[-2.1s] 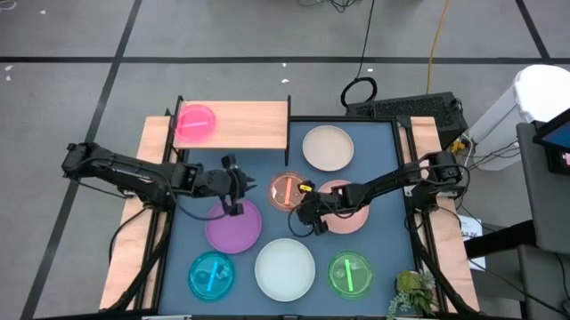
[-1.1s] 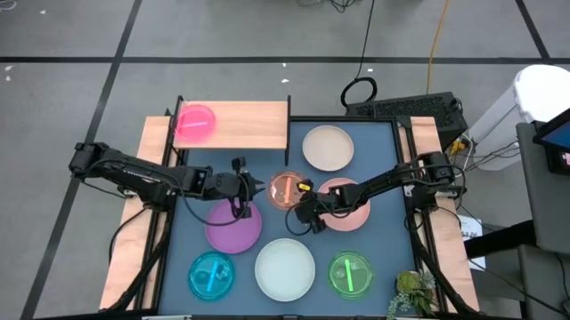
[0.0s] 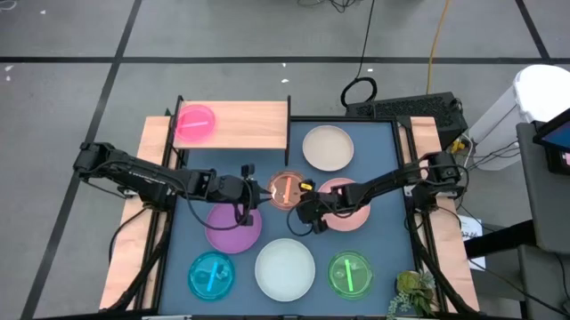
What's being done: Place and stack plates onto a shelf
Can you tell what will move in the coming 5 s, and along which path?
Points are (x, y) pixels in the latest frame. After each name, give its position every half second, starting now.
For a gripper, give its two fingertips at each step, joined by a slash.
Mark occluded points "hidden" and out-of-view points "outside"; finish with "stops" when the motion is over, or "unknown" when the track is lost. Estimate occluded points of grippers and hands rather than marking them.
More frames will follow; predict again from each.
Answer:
robot's left gripper: (271, 194)/(271, 198) (271, 194)/(271, 198) (271, 193)/(271, 198) (271, 195)/(271, 200) (280, 206)/(277, 220) (281, 202)/(278, 215) (281, 207)/(277, 218) stops

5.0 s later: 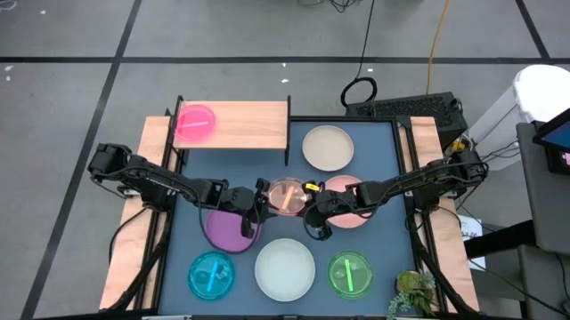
translucent orange plate: (288, 196) (288, 196) (287, 196) (286, 196) (285, 196) (277, 191) (261, 167) (241, 135) (222, 103) (206, 109) (198, 112)
robot's left gripper: (278, 209)/(276, 215) (278, 209)/(276, 214) (277, 212)/(277, 212) (277, 213)/(277, 213) (276, 213)/(276, 213) (267, 218)/(267, 218) (250, 188)/(250, 188) (241, 143)/(241, 143) (229, 123)/(229, 123) (216, 125)/(216, 125) (210, 124)/(210, 124)
robot's right gripper: (295, 213)/(295, 213) (295, 213)/(295, 213) (295, 213)/(295, 213) (295, 215)/(294, 212) (293, 217)/(291, 207) (318, 203)/(317, 193) (327, 196)/(326, 187) stops

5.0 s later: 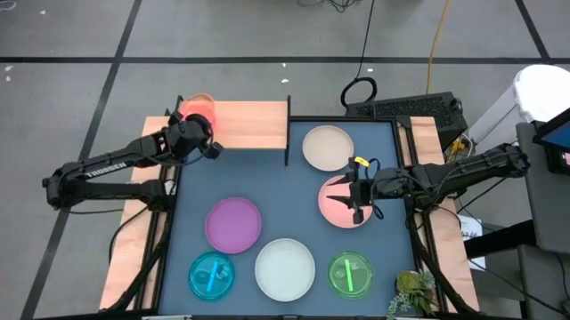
translucent orange plate: (198, 112) (207, 118) (216, 117) (214, 114) (199, 113) (200, 116) (199, 118) stops
robot's left gripper: (210, 124)/(210, 124) (218, 129)/(219, 130) (228, 128)/(228, 128) (224, 126)/(224, 126) (211, 126)/(211, 126) (214, 127)/(214, 127) (212, 129)/(212, 129) (210, 128)/(213, 131) (212, 129)/(215, 132) (229, 140)/(232, 143) (238, 157)/(240, 161)

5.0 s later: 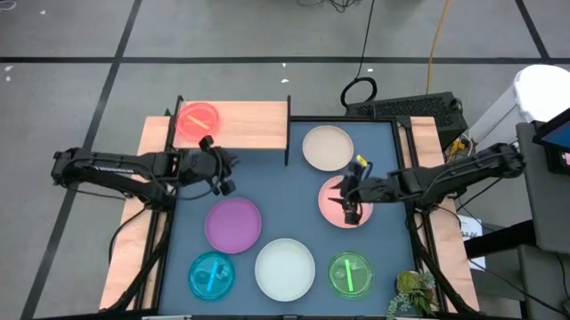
light pink plate: (345, 202) (345, 202) (345, 202) (345, 200) (342, 196) (334, 191) (316, 161) (298, 131) (280, 101) (255, 92) (247, 97)
robot's left gripper: (238, 157)/(240, 161) (243, 170)/(244, 175) (243, 170)/(244, 175) (243, 171)/(244, 175) (240, 172)/(241, 176) (239, 172)/(241, 176) (238, 172)/(239, 176) (221, 164)/(222, 168) stops
robot's right gripper: (328, 198)/(329, 189) (339, 221)/(339, 213) (342, 229)/(343, 221) (344, 226)/(344, 225) (343, 224)/(343, 224) (335, 216)/(335, 216) (321, 201)/(321, 201) (305, 171)/(305, 171) (280, 137)/(280, 137) (256, 126)/(256, 126) (250, 126)/(250, 126)

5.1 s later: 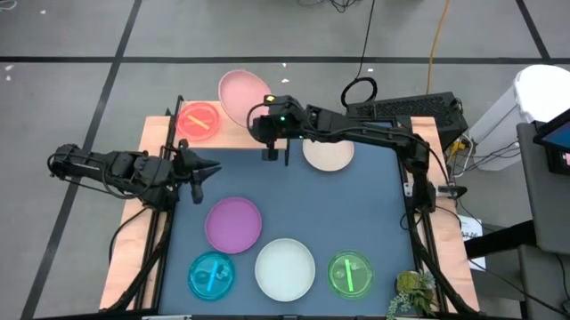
light pink plate: (246, 99) (248, 115) (253, 117) (258, 117) stops
robot's right gripper: (250, 128)/(250, 128) (254, 140)/(254, 140) (260, 142)/(260, 142) (262, 145)/(262, 145) (261, 144)/(261, 143) (259, 144)/(258, 144) (258, 144)/(258, 144) (258, 146)/(257, 141) (259, 146)/(259, 139) (282, 161)/(282, 153) (307, 187)/(308, 180)

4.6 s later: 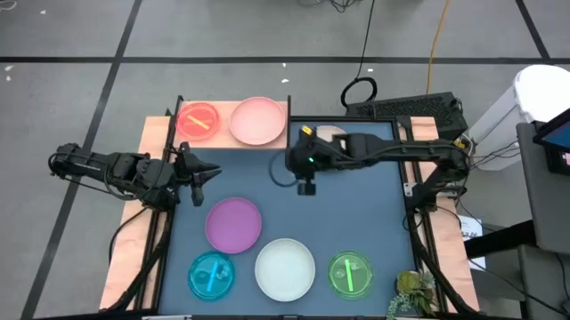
white plate: (285, 269) (285, 269) (285, 269) (285, 269) (285, 269) (285, 269) (285, 269) (286, 269) (289, 257) (293, 238) (293, 215)
robot's left gripper: (221, 167)/(222, 171) (224, 168)/(225, 173) (229, 170)/(230, 174) (234, 176)/(235, 181) (236, 187)/(237, 191) (236, 195)/(237, 199) (240, 199)/(241, 204) stops
robot's right gripper: (288, 167)/(288, 159) (311, 194)/(311, 186) (316, 229)/(314, 221) (319, 247)/(316, 239) (316, 261)/(313, 254) (317, 277)/(312, 270) (314, 283)/(309, 276) (314, 273)/(311, 270) (312, 268)/(311, 268) (312, 261)/(312, 261) (309, 243)/(309, 243)

